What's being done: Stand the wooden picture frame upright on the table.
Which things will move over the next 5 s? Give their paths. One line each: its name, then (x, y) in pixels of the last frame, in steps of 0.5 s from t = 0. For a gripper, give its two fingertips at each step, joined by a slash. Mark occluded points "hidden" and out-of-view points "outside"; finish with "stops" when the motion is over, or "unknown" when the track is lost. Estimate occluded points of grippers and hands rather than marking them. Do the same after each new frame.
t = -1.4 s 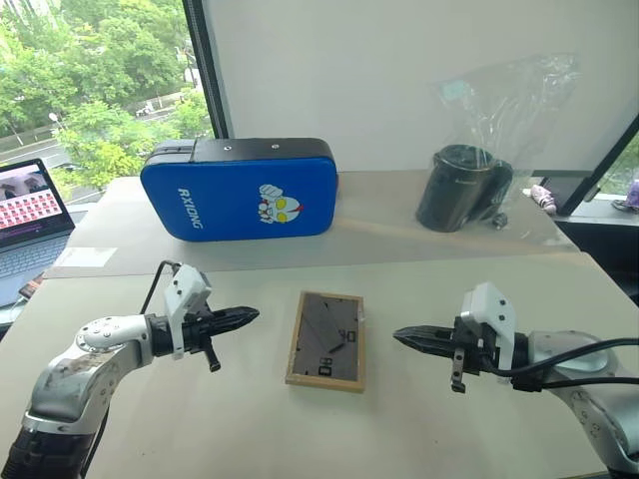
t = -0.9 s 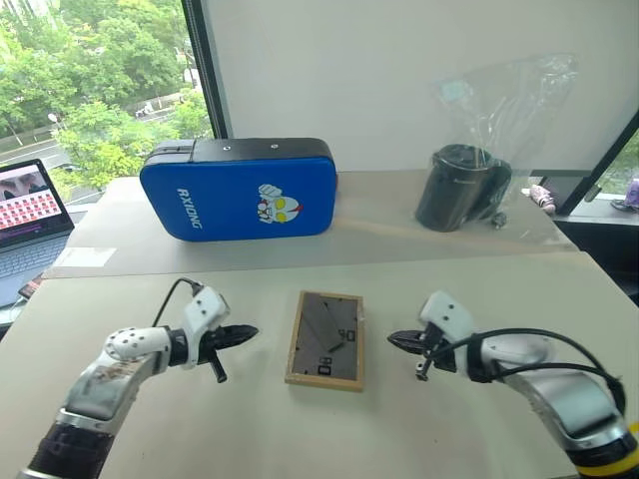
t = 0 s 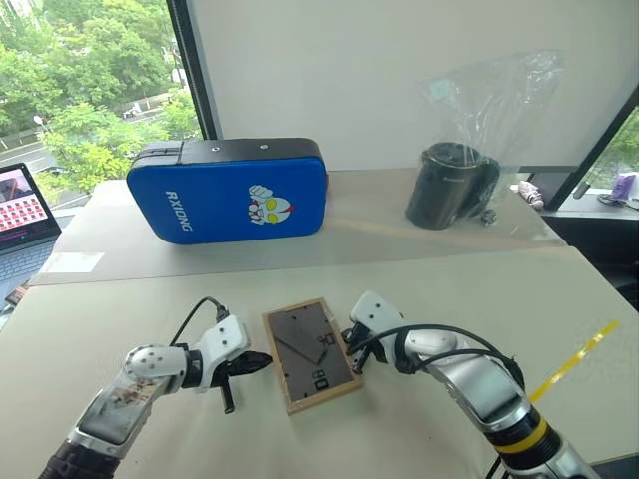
wooden picture frame: (312, 353) (306, 350) (304, 348) (302, 348) (296, 347) (296, 342) (301, 345) (301, 347) (304, 350) (302, 346) (302, 344)
left gripper: (273, 358)/(271, 361) (269, 346)/(267, 350) (254, 343)/(251, 351) (258, 342)/(253, 371) (288, 348)/(278, 372) (289, 346)/(281, 363) (293, 349)/(285, 367) (294, 352)/(286, 369) (296, 356)/(288, 372) (294, 351)/(286, 368) (292, 341)/(285, 365)
right gripper: (341, 334)/(344, 339) (341, 347)/(343, 351) (340, 357)/(341, 360) (342, 357)/(343, 360) (339, 348)/(341, 351) (365, 313)/(367, 316) (278, 312)/(279, 316) (285, 329)/(278, 341) (329, 324)/(319, 350) (366, 324)/(372, 365) (321, 337)/(328, 361)

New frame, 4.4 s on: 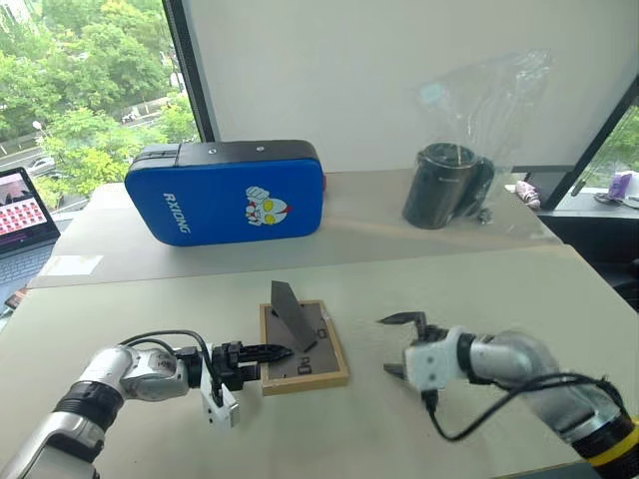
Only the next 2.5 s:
wooden picture frame: (302, 346) (303, 344) (298, 342) (323, 287) (332, 281) (332, 282)
left gripper: (294, 351)/(286, 368) (295, 348)/(287, 366) (283, 314)/(281, 360) (260, 309)/(276, 350) (260, 308)/(280, 350) (237, 306)/(268, 340)
right gripper: (377, 321)/(383, 366) (321, 336)/(329, 362) (321, 337)/(327, 357) (342, 293)/(347, 289) (349, 297)/(355, 287) (376, 336)/(394, 317)

